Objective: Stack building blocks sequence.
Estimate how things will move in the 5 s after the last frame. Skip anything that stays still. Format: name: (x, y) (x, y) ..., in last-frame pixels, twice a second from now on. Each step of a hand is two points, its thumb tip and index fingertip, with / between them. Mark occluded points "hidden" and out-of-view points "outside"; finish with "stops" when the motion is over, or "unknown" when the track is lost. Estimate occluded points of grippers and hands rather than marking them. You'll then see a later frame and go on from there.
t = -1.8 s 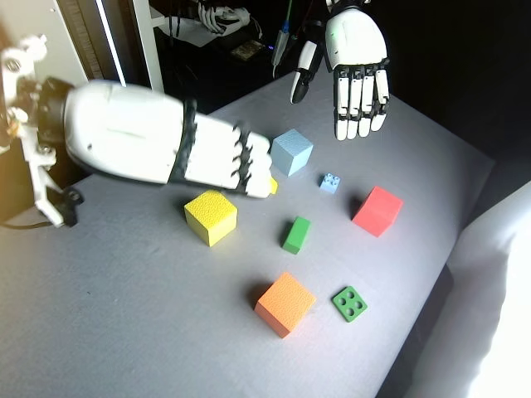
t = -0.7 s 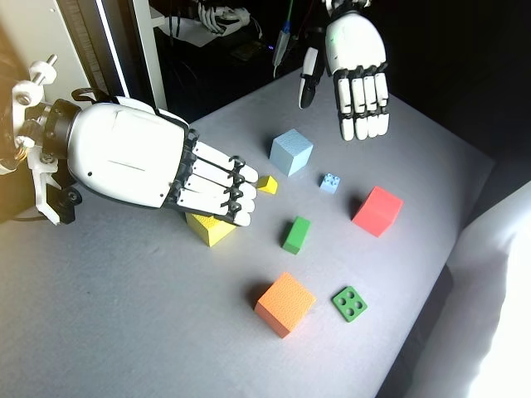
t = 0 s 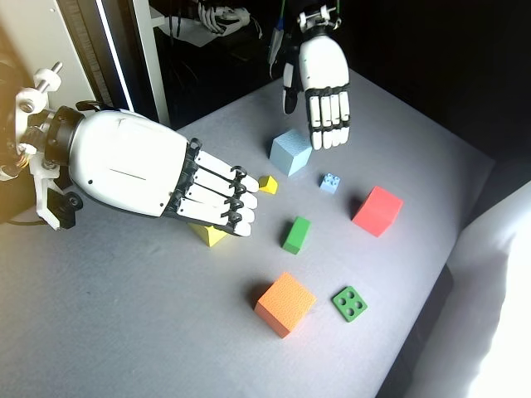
light blue cube: (291, 152) (291, 153) (301, 158) (310, 163) (310, 163) (309, 162) (309, 162) (310, 163) (309, 163) stops
right robot hand: (287, 112)/(317, 148) (282, 124)/(310, 161) (289, 124)/(315, 160) (299, 122)/(322, 157) (293, 127)/(319, 163) (294, 133)/(324, 169) (295, 135)/(329, 171) (298, 140)/(334, 175) (300, 143)/(334, 177) (301, 143)/(330, 176) (301, 143)/(326, 174)

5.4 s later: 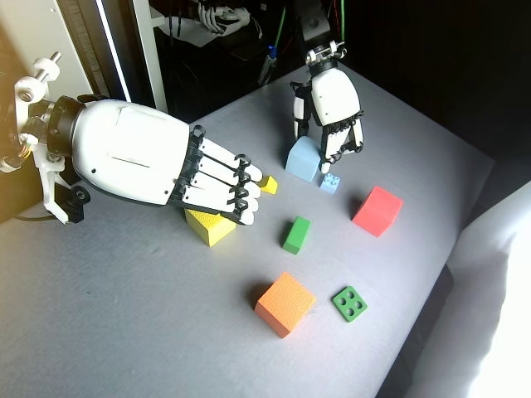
light blue cube: (304, 159) (311, 161) (329, 168) (353, 180) (370, 189) (387, 193) (395, 194) stops
left robot hand: (200, 153)/(261, 177) (200, 153)/(261, 177) (200, 153)/(261, 177) (200, 152)/(262, 176) (201, 150)/(262, 174) (201, 150)/(262, 175) (201, 150)/(262, 175) (201, 150)/(262, 174) (201, 149)/(262, 173) (201, 149)/(263, 173) (200, 159)/(259, 188)
right robot hand: (300, 142)/(324, 172) (304, 143)/(330, 172) (321, 148)/(349, 179) (344, 157)/(375, 191) (360, 165)/(392, 200) (375, 170)/(408, 204) (381, 173)/(417, 206) (380, 175)/(422, 207) (373, 176)/(429, 210) (345, 172)/(441, 213) (347, 149)/(444, 183)

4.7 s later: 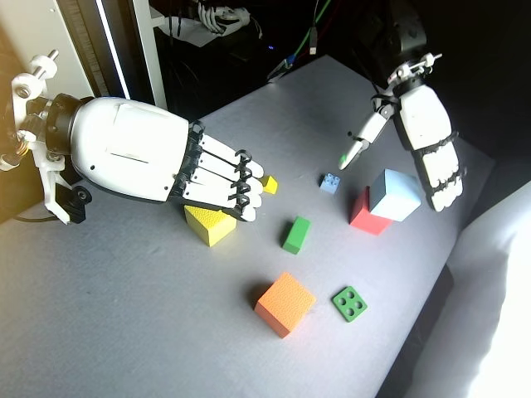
large yellow cube: (211, 217) (211, 217) (211, 217) (211, 217) (211, 217) (210, 217) (207, 216) (241, 217) (280, 279) hidden hidden
left robot hand: (201, 149)/(262, 173) (199, 166)/(256, 198) (202, 189)/(261, 220) (207, 192)/(264, 220) (208, 190)/(263, 209) (212, 192)/(260, 208) (210, 195)/(240, 207) (241, 194)/(269, 201) (286, 249)/(320, 253) (310, 273)/(342, 281) (319, 287)/(350, 295)
right robot hand: (341, 167)/(438, 210) (352, 137)/(447, 166) (327, 119)/(407, 150) (289, 97)/(334, 144) (269, 83)/(283, 129) (269, 84)/(281, 126) (268, 85)/(277, 126) (267, 85)/(276, 126) (267, 85)/(277, 126) (266, 85)/(276, 125) (265, 85)/(273, 125)

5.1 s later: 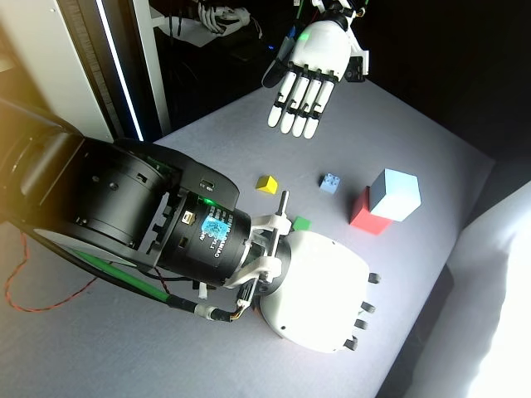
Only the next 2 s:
left robot hand: (319, 289)/(351, 297) (314, 288)/(344, 296) (318, 251)/(364, 298) (324, 186)/(403, 299) (324, 171)/(414, 296)

